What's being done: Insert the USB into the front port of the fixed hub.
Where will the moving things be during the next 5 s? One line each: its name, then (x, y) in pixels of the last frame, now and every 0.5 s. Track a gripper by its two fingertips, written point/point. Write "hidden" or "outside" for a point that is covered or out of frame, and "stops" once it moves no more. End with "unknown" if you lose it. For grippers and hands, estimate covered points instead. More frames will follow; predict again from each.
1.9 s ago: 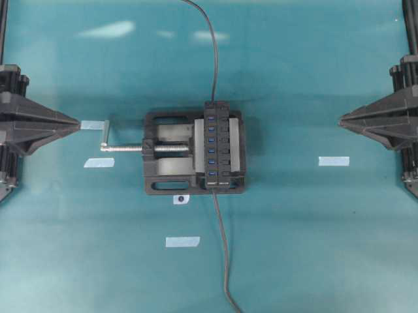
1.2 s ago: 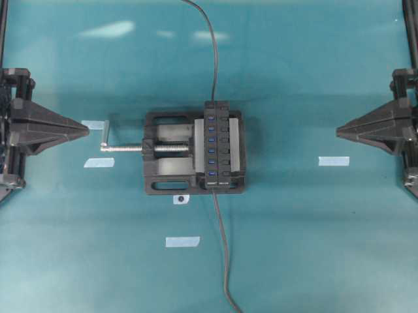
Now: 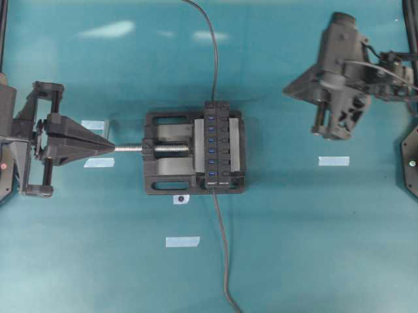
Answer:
left gripper: (115, 146)/(115, 149) (114, 146)/(114, 149) (114, 146)/(114, 149) (114, 146)/(114, 149) (113, 146)/(113, 149) (112, 145)/(112, 149) (110, 145)/(110, 148) (108, 145)/(108, 148) stops
right gripper: (283, 89)/(283, 93) (257, 87)/(257, 91) (231, 89)/(231, 96) (225, 91)/(225, 103) (220, 93)/(220, 109) (215, 95)/(215, 116) (213, 98)/(213, 112) (212, 102)/(212, 109) (211, 102)/(211, 108) (211, 98)/(211, 104) (215, 112)/(215, 118)

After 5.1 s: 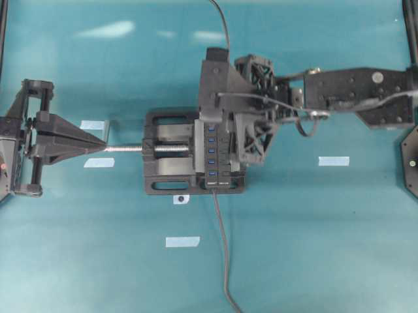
right gripper: (216, 115)/(216, 121) (215, 141)/(215, 147) (214, 156)/(214, 162) (213, 165)/(213, 171) (212, 169)/(212, 174) stops

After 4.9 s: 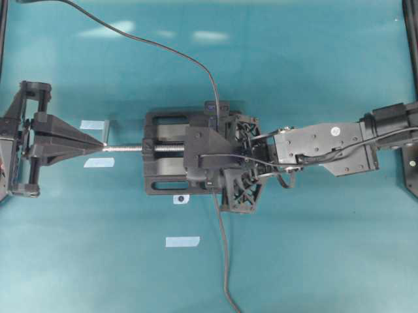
left gripper: (104, 145)/(104, 149) (103, 145)/(103, 148) (103, 145)/(103, 148) (101, 145)/(101, 148) (100, 144)/(100, 147) (100, 144)/(100, 147) (100, 144)/(100, 147) (100, 144)/(100, 147) (100, 144)/(100, 147) (95, 144)/(95, 147) (89, 144)/(89, 147)
right gripper: (212, 170)/(212, 175) (212, 164)/(212, 184) (212, 159)/(212, 186) (213, 155)/(213, 186) (214, 154)/(214, 186) (216, 153)/(216, 185) (219, 153)/(219, 185) (222, 153)/(221, 185) stops

